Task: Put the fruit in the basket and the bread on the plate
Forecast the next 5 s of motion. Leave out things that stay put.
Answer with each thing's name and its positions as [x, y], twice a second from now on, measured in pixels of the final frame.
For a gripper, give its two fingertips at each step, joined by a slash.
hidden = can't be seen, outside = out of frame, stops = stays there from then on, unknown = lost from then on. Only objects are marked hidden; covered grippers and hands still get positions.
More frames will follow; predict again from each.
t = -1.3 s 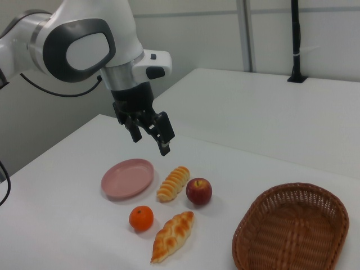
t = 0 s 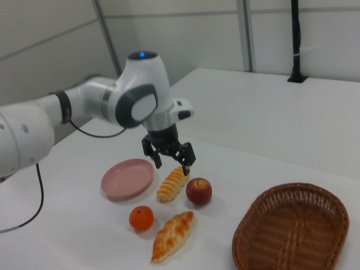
red apple: [199, 191] [202, 188] [205, 184] [209, 181] [242, 170] [262, 196] [282, 222] [290, 233] stops
gripper: [186, 174]/[161, 167] [200, 187]/[179, 180] [210, 193]/[192, 186] [218, 183]/[200, 175] [253, 174]/[235, 162] [304, 229]/[284, 210] [302, 233]/[283, 214] [292, 205]/[271, 186] [205, 174]/[188, 162] [177, 180]/[159, 170] [175, 190]/[159, 183]

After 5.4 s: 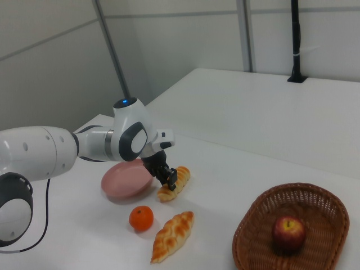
small ridged bread roll: [174, 183] [160, 180] [146, 176] [132, 173] [133, 175] [133, 178] stops
orange: [141, 218] [141, 218] [141, 218] [141, 218] [141, 218] [141, 218] [141, 218] [141, 218] [141, 218] [158, 201] [177, 180]
gripper: [173, 189]/[166, 185] [168, 177]/[166, 176] [128, 168]/[126, 167] [128, 176]/[126, 175] [134, 175]/[123, 171] [138, 166]/[121, 160] [144, 191]/[122, 184] [150, 212]/[129, 204] [148, 223]/[128, 216] [149, 220]/[133, 214] [173, 180]/[157, 170]

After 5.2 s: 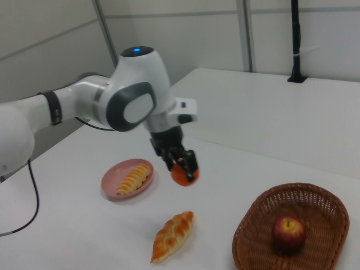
orange: [184, 173] [221, 205] [258, 237] [274, 250] [262, 237] stops
large braided bread: [172, 236] [172, 236] [172, 236] [172, 236] [172, 236] [174, 236] [175, 236] [177, 236] [158, 215] [139, 194] [120, 172]
gripper: [189, 180]/[172, 170] [247, 209]/[226, 197] [288, 253]/[264, 240] [282, 235]/[252, 220] [208, 193]/[184, 184] [178, 215]/[155, 206] [187, 234]/[164, 226] [190, 239]/[177, 233] [172, 209]/[168, 207] [141, 171]/[137, 169] [129, 173]/[126, 171]

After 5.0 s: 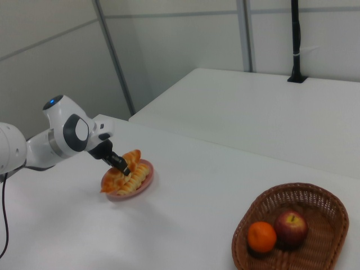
gripper: [129, 173]/[126, 171] [129, 171]/[126, 169] [122, 169]/[112, 163] [118, 147]/[106, 138] [124, 143]/[110, 132] [143, 160]/[122, 149] [145, 177]/[122, 164] [149, 177]/[126, 163] [158, 174]/[134, 160] [169, 163]/[144, 150] [172, 156]/[148, 144]

